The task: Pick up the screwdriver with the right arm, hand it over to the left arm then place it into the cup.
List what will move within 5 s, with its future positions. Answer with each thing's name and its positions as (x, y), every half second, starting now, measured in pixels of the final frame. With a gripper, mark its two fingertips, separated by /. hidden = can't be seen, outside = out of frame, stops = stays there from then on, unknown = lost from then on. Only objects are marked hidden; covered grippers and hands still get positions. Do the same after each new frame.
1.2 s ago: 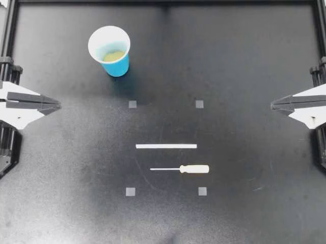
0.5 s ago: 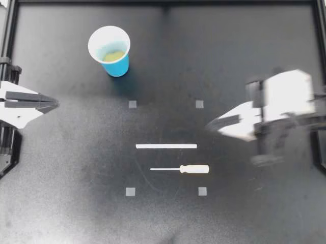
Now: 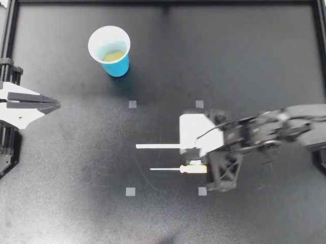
yellow-handled screwdriver: (181, 169) (181, 169) (181, 169) (181, 169) (181, 168) (180, 159) (180, 149) (179, 138) (168, 128) (157, 119) (150, 114)
robot's left gripper: (53, 104)/(53, 108) (55, 107)/(55, 111) (54, 107)/(54, 111) (54, 107)/(54, 110) (53, 107)/(53, 110) (62, 111)/(62, 115) (89, 113)/(89, 116) (120, 97)/(120, 134) (138, 94)/(139, 130) (143, 97)/(143, 130) (143, 110)/(143, 112)
robot's right gripper: (190, 160)/(190, 160) (186, 182)/(187, 151) (188, 181)/(188, 152) (187, 177)/(186, 153) (186, 167)/(185, 162) (181, 169)/(181, 164) (186, 152)/(186, 147) (184, 139)/(184, 133) (169, 122)/(169, 116) (156, 116)/(156, 110) (156, 115)/(156, 110)

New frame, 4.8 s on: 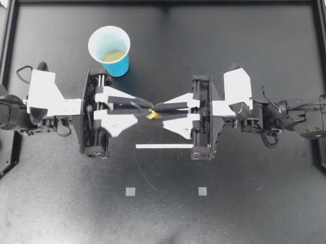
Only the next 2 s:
yellow-handled screwdriver: (150, 113) (150, 114) (143, 119) (119, 72) (100, 35)
robot's left gripper: (143, 109)/(143, 114) (143, 110)/(143, 112) (137, 111)/(137, 113) (105, 52)/(106, 53) (97, 28)/(98, 29)
robot's right gripper: (156, 116)/(156, 110) (156, 117)/(156, 108) (155, 129)/(158, 93) (178, 123)/(179, 84) (187, 122)/(187, 83)

